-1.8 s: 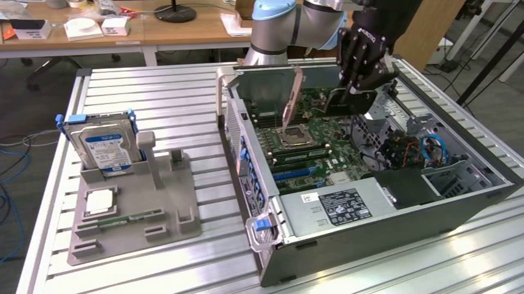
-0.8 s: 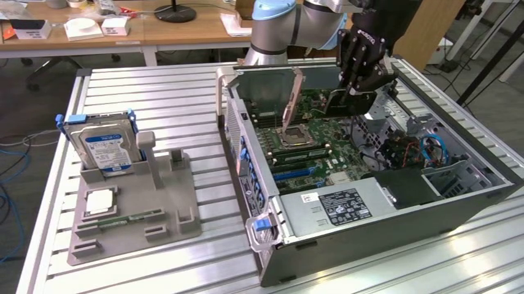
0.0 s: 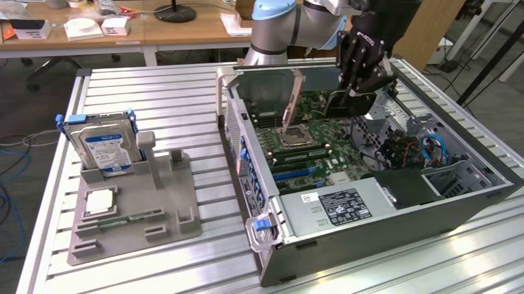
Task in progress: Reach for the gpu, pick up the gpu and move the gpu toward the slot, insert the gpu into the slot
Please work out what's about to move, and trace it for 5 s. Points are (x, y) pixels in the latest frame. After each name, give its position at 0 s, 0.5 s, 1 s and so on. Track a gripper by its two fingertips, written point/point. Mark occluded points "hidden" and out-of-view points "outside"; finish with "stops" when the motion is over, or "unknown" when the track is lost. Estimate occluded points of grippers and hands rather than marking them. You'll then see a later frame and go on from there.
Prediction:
graphics card: (329, 105) (329, 108) (328, 110) (328, 112) (327, 113) (326, 115) (326, 116) (325, 120) (324, 123) (323, 126) (322, 128)
gripper: (341, 99)/(345, 105) (340, 101)/(344, 107) (340, 103)/(344, 109) (339, 106)/(343, 112) (338, 108)/(342, 114) (338, 109)/(342, 115) (338, 109)/(342, 115) (337, 112)/(341, 118) (336, 116)/(340, 122) (334, 119)/(338, 125) (333, 122)/(337, 128)

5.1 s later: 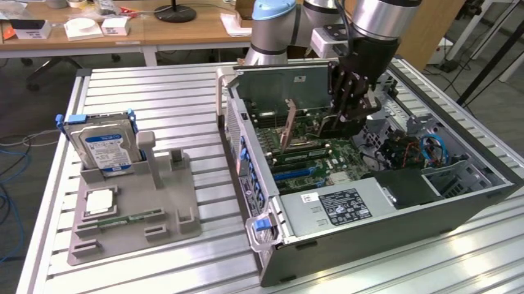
graphics card: (322, 129) (322, 129) (321, 130) (320, 132) (319, 133) (319, 134) (319, 135) (318, 135) (317, 136) (316, 138) (315, 140)
gripper: (333, 122)/(337, 128) (333, 122)/(337, 128) (333, 122)/(337, 128) (332, 126)/(336, 132) (332, 126)/(335, 132) (331, 127)/(335, 133) (331, 127)/(335, 133) (331, 128)/(335, 134) (331, 129)/(334, 135) (329, 131)/(333, 137) (328, 133)/(331, 139)

